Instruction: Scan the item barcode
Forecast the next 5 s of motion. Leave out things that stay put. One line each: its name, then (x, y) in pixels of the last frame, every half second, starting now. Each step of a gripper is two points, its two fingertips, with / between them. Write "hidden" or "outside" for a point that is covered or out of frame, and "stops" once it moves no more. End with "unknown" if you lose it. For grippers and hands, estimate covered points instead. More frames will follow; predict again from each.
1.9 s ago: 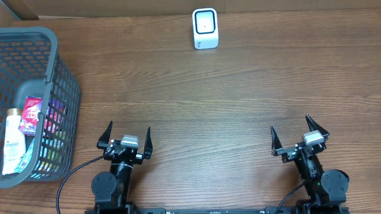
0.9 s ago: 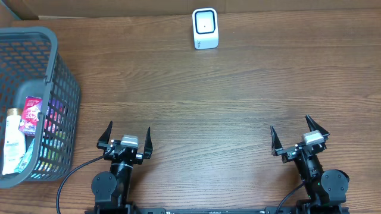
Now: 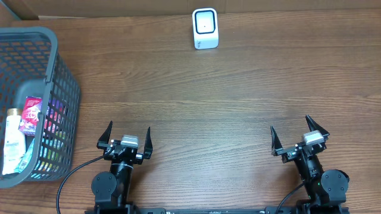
teal packet: (31, 155) (31, 155) (31, 155) (31, 155) (31, 155) (31, 155) (31, 155) (31, 155) (35, 152) (37, 151) (40, 149)
robot's left gripper: (114, 123)/(146, 128) (114, 123)/(146, 128) (114, 123)/(146, 128) (115, 124)/(147, 127) (111, 121)/(142, 120) (95, 85)/(130, 78) (86, 47)/(123, 38) (5, 107)/(20, 69) (14, 136)/(19, 104) (32, 141)/(37, 111) (49, 129)/(52, 115)
robot's right gripper: (272, 127)/(304, 116) (272, 127)/(304, 116) (272, 127)/(304, 116) (270, 127)/(303, 115) (268, 129)/(299, 115) (272, 117)/(304, 100) (264, 103)/(292, 88) (259, 101)/(284, 90) (254, 100)/(277, 94) stops

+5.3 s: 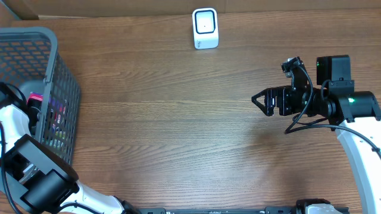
grey plastic basket: (32, 105) (32, 105) (44, 100) (49, 98) (49, 98) (49, 98) (49, 98) (49, 98) (43, 91) (42, 88) (42, 88)
red and purple packet: (44, 114) (23, 88) (52, 54) (105, 56) (173, 81) (214, 120) stops
teal packet: (42, 149) (42, 149) (47, 143) (47, 141) (44, 141) (44, 141) (44, 141) (44, 141) (41, 137) stops
white tube with gold cap: hidden (15, 141) hidden hidden (33, 123) (33, 123) (33, 123) (33, 123) (28, 121) stops
green and yellow pouch: (51, 151) (51, 151) (59, 148) (60, 148) (57, 150) (57, 150) (57, 150) (57, 150) hidden (61, 136) (61, 136)
robot's left gripper: (49, 119)/(50, 118) (27, 98)/(27, 98) (57, 63)/(57, 63) (59, 52)/(59, 52) (166, 89)/(166, 89) (194, 114)/(214, 113) (142, 66)/(164, 67) (116, 62)/(139, 64) (84, 52)/(110, 49) (36, 62)/(65, 44) (14, 134)/(29, 106)

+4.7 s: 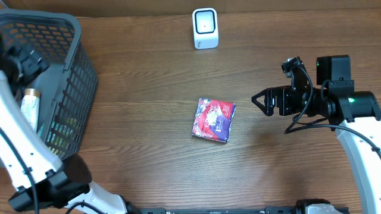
teal packet: (41, 135) (41, 135) (41, 135) (46, 132) (51, 125) (56, 117) (61, 108) (63, 104) (63, 104) (63, 105) (47, 87)
robot's left gripper: (20, 93)/(42, 69) (9, 143)/(20, 115) (30, 137)/(48, 112) (44, 139)/(64, 117) (50, 133)/(50, 133) (23, 112)/(23, 112) (18, 86)/(18, 86) (12, 84)/(34, 62) (52, 97)/(73, 85) (63, 106)/(79, 97) (58, 91)/(59, 90)

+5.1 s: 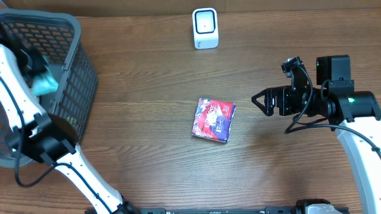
teal packet: (43, 82) (64, 29) (157, 71) (182, 106) (181, 102) stops
robot's left gripper: (42, 73)/(43, 72) (65, 14)/(66, 14) (161, 68)/(162, 68) (176, 102)/(186, 100) (104, 48)/(130, 40) (6, 98)/(19, 80) (17, 105)/(38, 89) (10, 107)/(36, 99) (21, 111)/(46, 107) (24, 114)/(40, 112) (31, 113)/(31, 113)

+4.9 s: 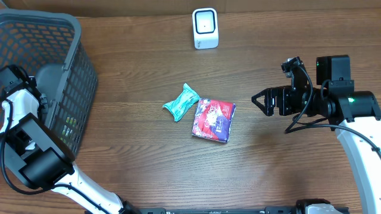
white tube with gold cap: (30, 120) (42, 107) (88, 82) (127, 65) (137, 79) (148, 93) (155, 101) stops
robot's left gripper: (30, 114)/(31, 114) (43, 79)/(43, 79) (40, 16)/(40, 16) (138, 63)/(138, 63) (151, 91)/(164, 90) (127, 44)/(159, 41) outside/(11, 58) (4, 112)/(25, 81) (20, 133)/(50, 113) (38, 140)/(66, 129) (50, 135)/(63, 131)

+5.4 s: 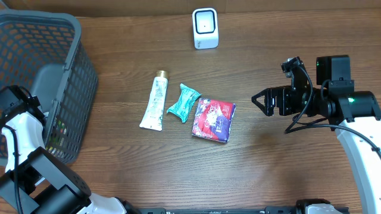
green and yellow pouch: (55, 134) (54, 133) (52, 132) (51, 132) (35, 79) (50, 39) (168, 58) (174, 102) (171, 101) (168, 100) (166, 99)
robot's left gripper: (33, 138)/(50, 130) (33, 127)/(60, 117) (52, 124)/(74, 117) (57, 134)/(62, 132) (28, 105)/(29, 104) (50, 19)/(51, 19) (171, 59)/(172, 59) (176, 100)/(180, 100) (163, 93)/(191, 94) (151, 65)/(185, 65) (143, 78)/(176, 74)
robot's right gripper: (253, 100)/(276, 95) (253, 100)/(276, 95) (253, 100)/(276, 95) (253, 100)/(276, 95) (253, 100)/(276, 95) (253, 100)/(276, 95) (253, 100)/(276, 95) (253, 100)/(276, 95) (253, 100)/(276, 95) (251, 98)/(273, 95) (235, 98)/(258, 94)

